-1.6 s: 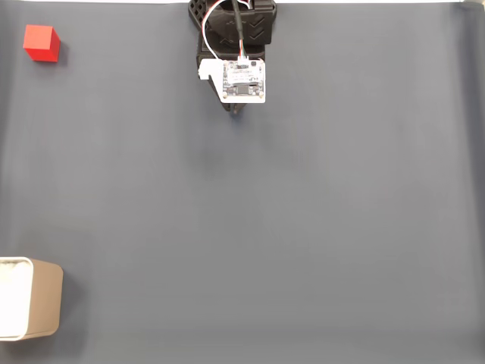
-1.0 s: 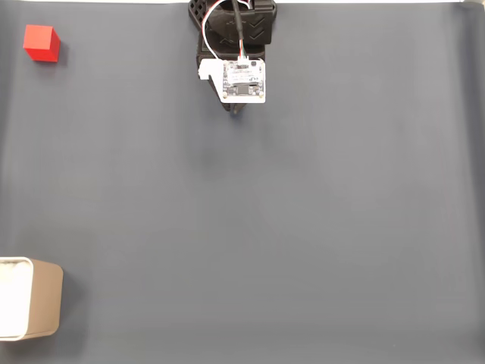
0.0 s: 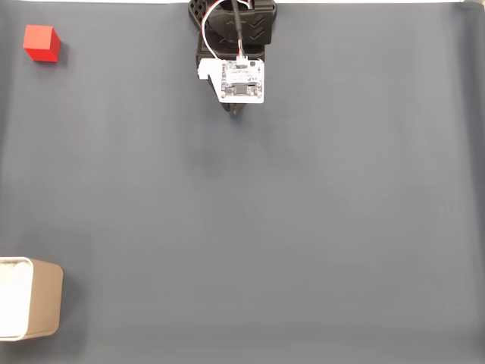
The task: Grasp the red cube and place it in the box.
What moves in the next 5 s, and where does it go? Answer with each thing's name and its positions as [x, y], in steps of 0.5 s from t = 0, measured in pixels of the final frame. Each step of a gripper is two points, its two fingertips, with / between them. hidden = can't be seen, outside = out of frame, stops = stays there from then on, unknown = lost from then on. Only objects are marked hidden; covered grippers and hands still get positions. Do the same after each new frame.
black robot gripper: [228, 111]/[235, 113] [228, 111]/[235, 113] [228, 115]/[235, 118] [227, 135]/[235, 136] [218, 144]/[228, 147] [177, 142]/[186, 146] [119, 123]/[126, 130] [73, 80]/[80, 88] [47, 37]/[53, 45] [40, 19]/[41, 29] [41, 11]/[39, 27]

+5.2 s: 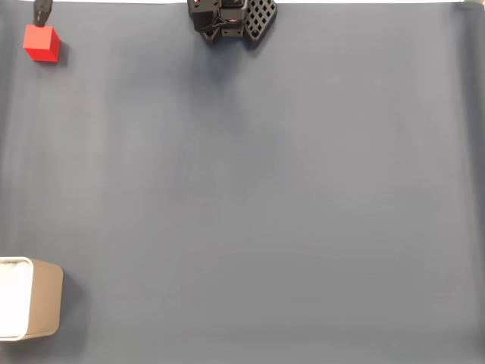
black robot gripper: [41, 8]/[38, 26] [39, 8]/[32, 34] [38, 9]/[26, 42] [36, 9]/[20, 50] [42, 19]/[27, 58] [45, 25]/[31, 64] [47, 29]/[32, 71] [46, 33]/[31, 75] [48, 36]/[33, 79] stops

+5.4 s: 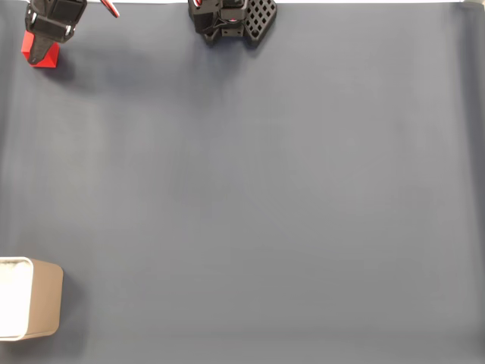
red cube: [40, 49] [45, 55] [42, 76] [32, 109] [46, 154] [37, 205] [17, 247] [3, 274] hidden hidden hidden
black robot gripper: [45, 41]/[32, 64] [47, 46]/[39, 70] [39, 66]/[39, 93] [25, 98]/[35, 129] [33, 141]/[57, 174] [23, 192]/[53, 223] [7, 234]/[30, 266] [0, 261]/[13, 295] [0, 275]/[4, 309] [0, 275]/[0, 308] [0, 273]/[0, 306]

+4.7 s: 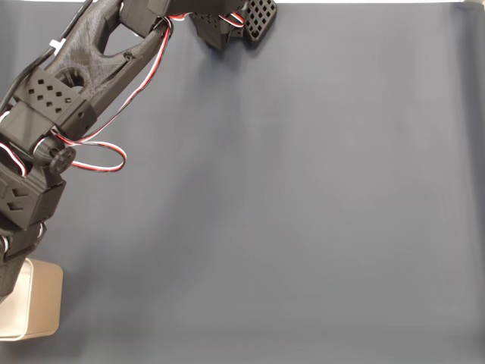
black robot gripper: [0, 273]/[0, 306] [0, 274]/[0, 306] [0, 274]/[9, 325] [0, 274]/[15, 333] [0, 274]/[15, 333] [0, 282]/[4, 306] [32, 286]/[39, 295] [134, 254]/[144, 261] [202, 205]/[212, 209] [224, 163]/[233, 166] [232, 141]/[241, 142]

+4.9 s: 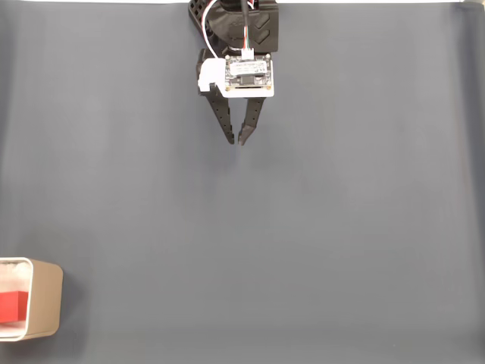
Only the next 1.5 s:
black robot gripper: [233, 143]/[241, 145] [231, 130]/[239, 132] [230, 114]/[237, 116] [230, 111]/[237, 114]

